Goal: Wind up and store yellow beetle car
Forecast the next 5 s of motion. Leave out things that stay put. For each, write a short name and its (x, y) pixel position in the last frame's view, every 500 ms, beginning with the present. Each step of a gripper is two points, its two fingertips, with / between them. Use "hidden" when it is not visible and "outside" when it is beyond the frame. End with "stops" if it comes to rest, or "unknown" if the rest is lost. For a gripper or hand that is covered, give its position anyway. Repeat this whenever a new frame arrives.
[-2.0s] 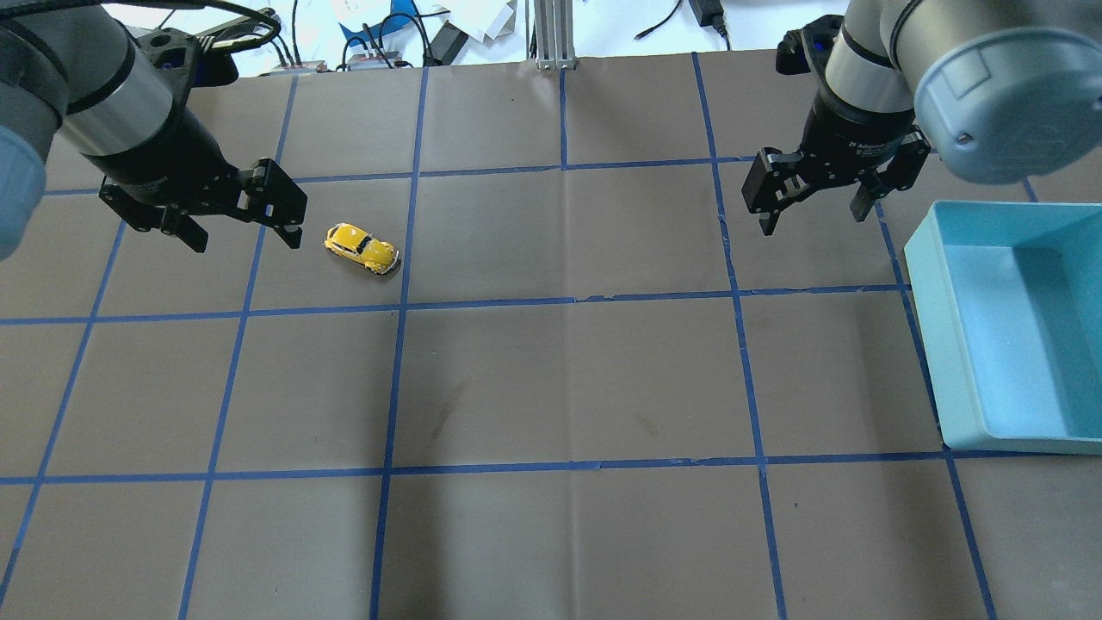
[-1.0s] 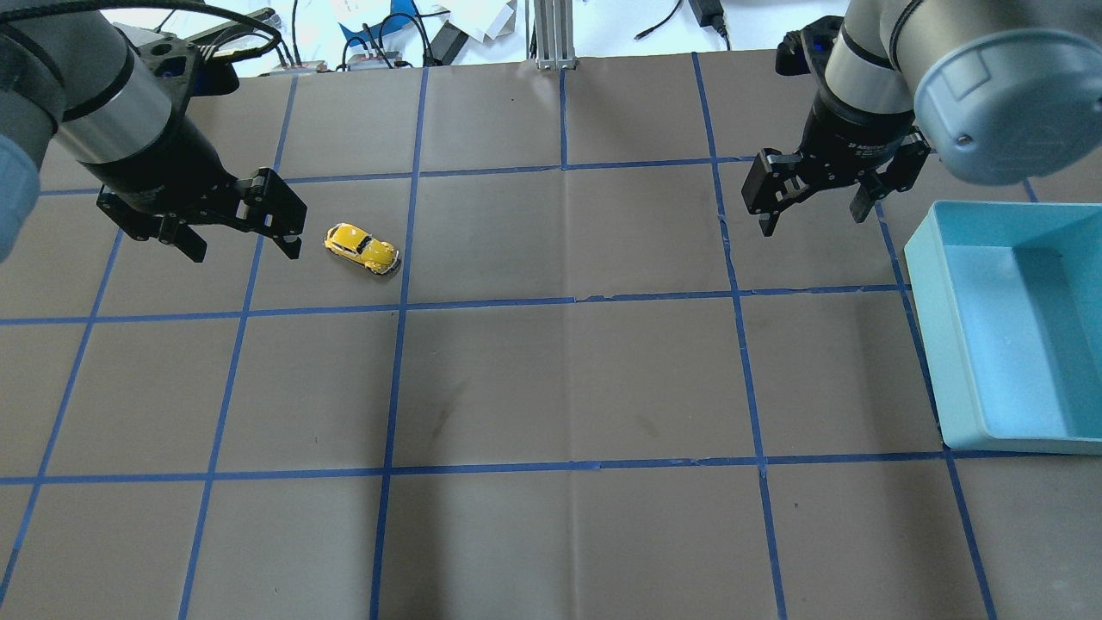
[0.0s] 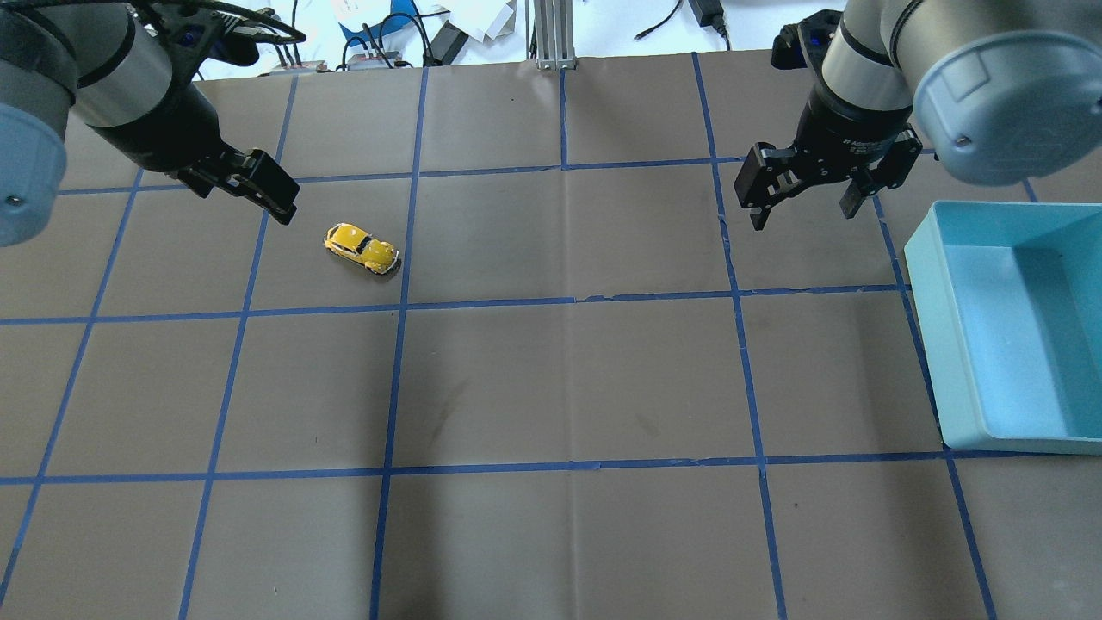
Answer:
robot's left gripper: (215, 199)/(290, 220) (235, 160)/(284, 212) (266, 153)/(278, 221) (288, 165)/(280, 234) (297, 165)/(280, 232) (317, 151)/(284, 209) (335, 167)/(304, 221) (345, 178)/(316, 229) (359, 191)/(334, 240) (370, 219)/(342, 266) (375, 225)/(344, 270)

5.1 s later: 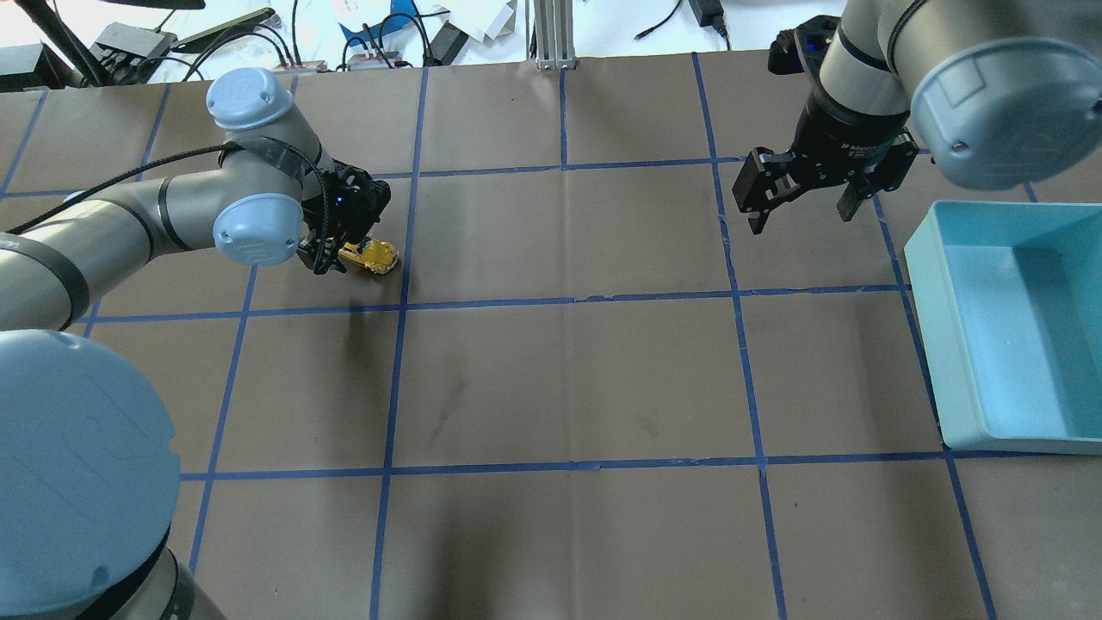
yellow beetle toy car: (362, 248) (362, 248) (362, 248) (361, 248) (357, 247) (345, 229) (356, 218) (381, 225) (384, 237) (384, 244) (384, 250)
robot's left gripper: (375, 224)/(344, 269) (376, 226)/(348, 272) (377, 231)/(350, 277) (379, 236)/(352, 277) (374, 245)/(357, 267) (362, 230)/(346, 253) (366, 213)/(351, 238) (394, 220)/(379, 244) (398, 233)/(383, 257) (397, 243)/(382, 267) (397, 249)/(383, 271)

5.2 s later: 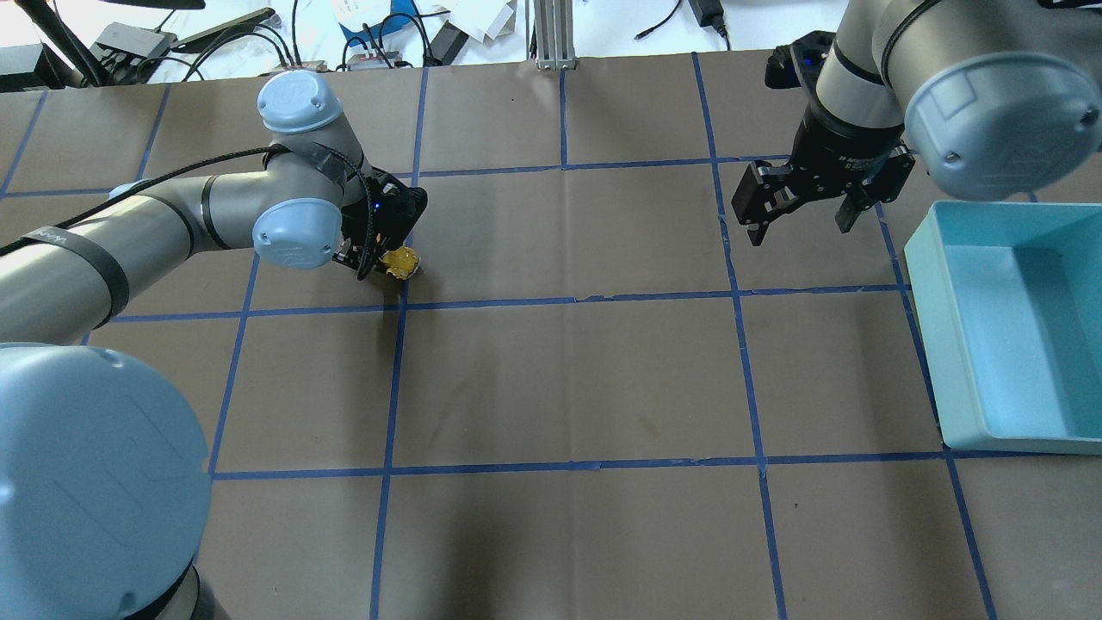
yellow beetle toy car: (384, 253) (381, 253) (377, 249) (376, 245) (377, 247) (379, 248) (378, 247) (377, 246) (373, 245) (367, 243) (355, 241)
robot's left gripper: (397, 249)/(382, 271) (395, 249)/(381, 272) (389, 246)/(375, 269) (388, 239)/(375, 263) (389, 242)/(377, 266) (390, 243)/(378, 266) (389, 242)/(377, 265) (389, 243)/(377, 266) (384, 243)/(371, 266) (381, 240)/(367, 263) (368, 239)/(354, 262)

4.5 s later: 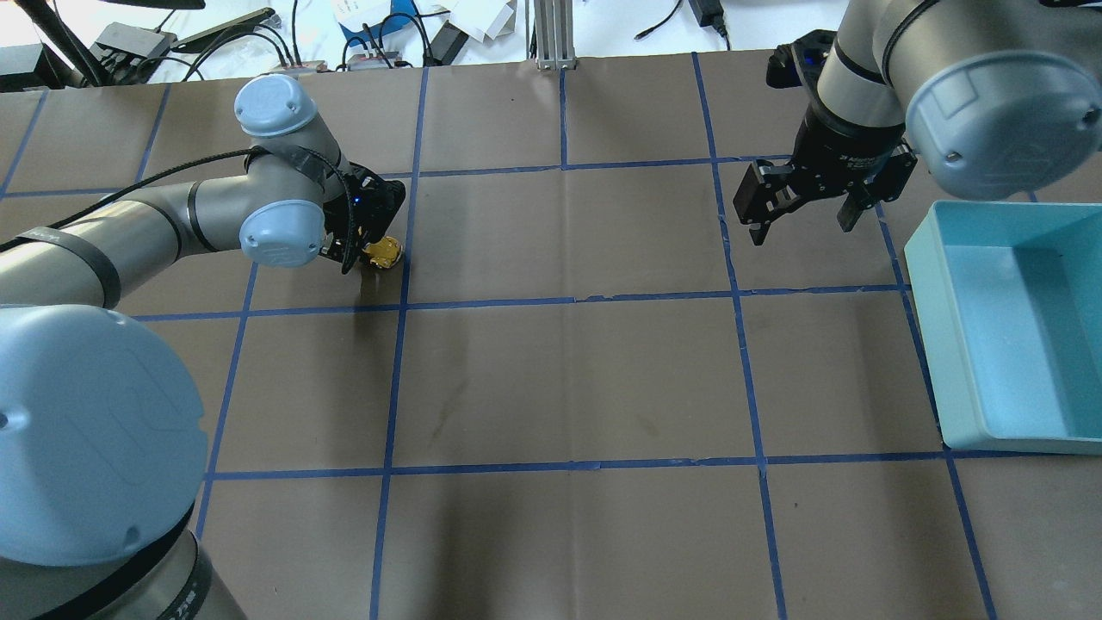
yellow beetle toy car: (367, 243) (355, 241) (344, 239) (338, 238) (326, 236) (314, 235) (302, 232) (295, 231) (288, 229) (279, 229) (316, 247)
robot's left gripper: (380, 240)/(367, 263) (368, 239)/(354, 262) (359, 238)/(346, 260) (352, 236)/(338, 258) (341, 235)/(326, 258) (329, 234)/(314, 256) (320, 230)/(304, 252) (309, 229)/(293, 250) (302, 227)/(285, 248) (296, 228)/(279, 251) (298, 216)/(269, 257)

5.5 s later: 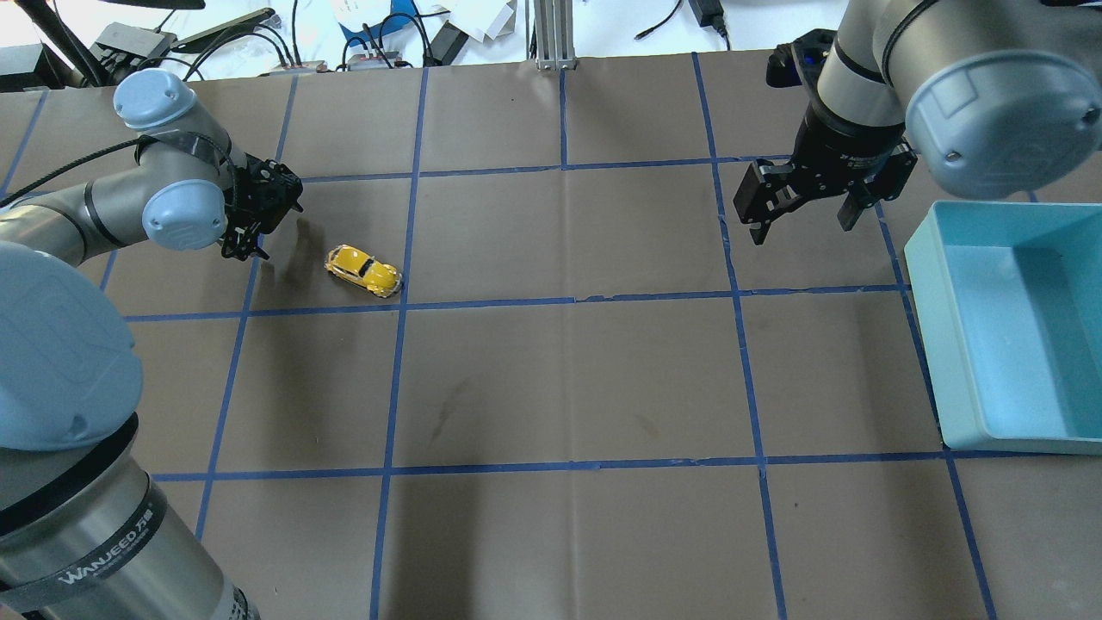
yellow beetle toy car: (363, 270) (478, 324) (593, 378) (704, 428) (826, 483) (883, 508) (895, 513) stops
robot's left gripper: (298, 215)/(268, 257) (298, 214)/(268, 257) (298, 215)/(267, 258) (298, 214)/(267, 258) (292, 208)/(261, 252) (276, 194)/(249, 242) (252, 171)/(247, 225) (223, 153)/(246, 204) (205, 147)/(249, 190) (226, 172)/(290, 194) (245, 225)/(320, 224)
robot's right gripper: (759, 236)/(841, 224) (759, 236)/(841, 223) (760, 236)/(841, 223) (760, 236)/(841, 223) (761, 234)/(842, 221) (760, 235)/(842, 222) (769, 242)/(850, 227) (780, 321)/(850, 294) (809, 387)/(864, 351) (853, 389)/(901, 347) (848, 414)/(884, 366)

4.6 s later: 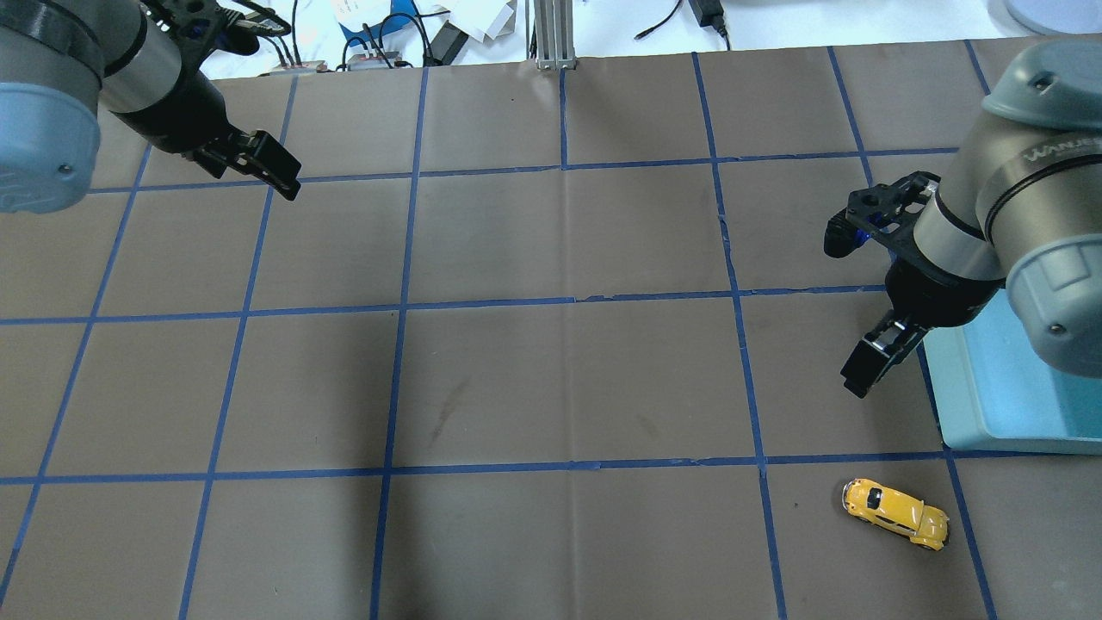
robot's left gripper: (232, 184)/(301, 199) (248, 241)/(325, 237) (217, 271)/(301, 267) (237, 268)/(318, 258) (248, 266)/(327, 254) (252, 268)/(331, 256) (254, 271)/(332, 259) stops
robot's right gripper: (855, 392)/(898, 348) (848, 425)/(883, 376) (871, 472)/(897, 422) (866, 510)/(885, 457) (880, 501)/(901, 448) (891, 514)/(913, 461) (884, 521)/(905, 468) (888, 523)/(908, 470) stops

